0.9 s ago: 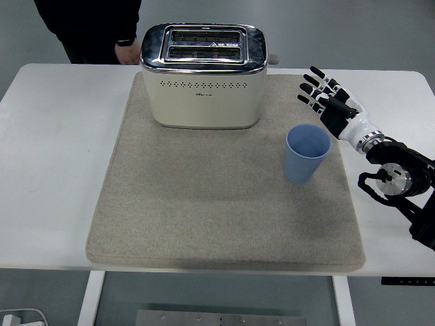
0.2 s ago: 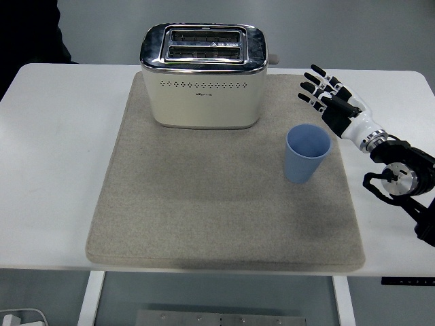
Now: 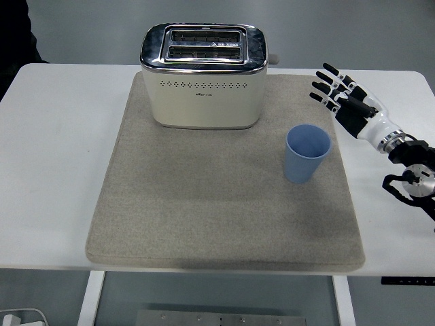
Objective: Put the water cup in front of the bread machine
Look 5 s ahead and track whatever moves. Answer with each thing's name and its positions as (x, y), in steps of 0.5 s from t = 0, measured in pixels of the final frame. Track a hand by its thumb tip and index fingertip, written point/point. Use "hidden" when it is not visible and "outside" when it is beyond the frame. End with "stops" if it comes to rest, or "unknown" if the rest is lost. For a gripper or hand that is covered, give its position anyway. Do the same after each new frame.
blue cup: (307, 153) (307, 153) (307, 153) (307, 153) (307, 153) (307, 153) (307, 153) (303, 154) (300, 157) (283, 141) (240, 138)
black and white robot hand: (337, 100)/(324, 65) (362, 108)/(361, 80) (372, 137)/(372, 99) (361, 156)/(357, 116) (340, 165)/(338, 125) (324, 169)/(323, 127) (308, 165)/(309, 123) (296, 166)/(297, 124) (291, 166)/(291, 127) (273, 150)/(273, 112) (228, 146)/(229, 107)

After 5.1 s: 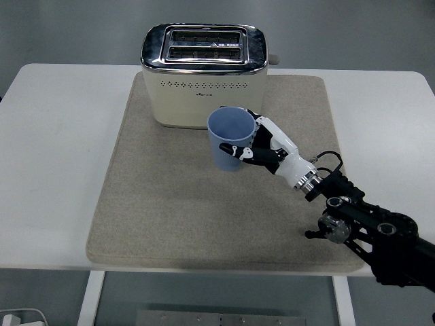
blue cup: (231, 138) (216, 138) (211, 142) (209, 144) (209, 145) (209, 144) (210, 149) (213, 154) stops
black and white robot hand: (220, 146)/(220, 107) (204, 145)/(206, 108) (199, 149)/(202, 112) (196, 153)/(200, 115) (196, 155)/(200, 117) (196, 154)/(201, 114) (196, 151)/(204, 109) (202, 147)/(210, 104) (220, 149)/(227, 106) (258, 129)/(268, 91) (306, 114)/(305, 80)

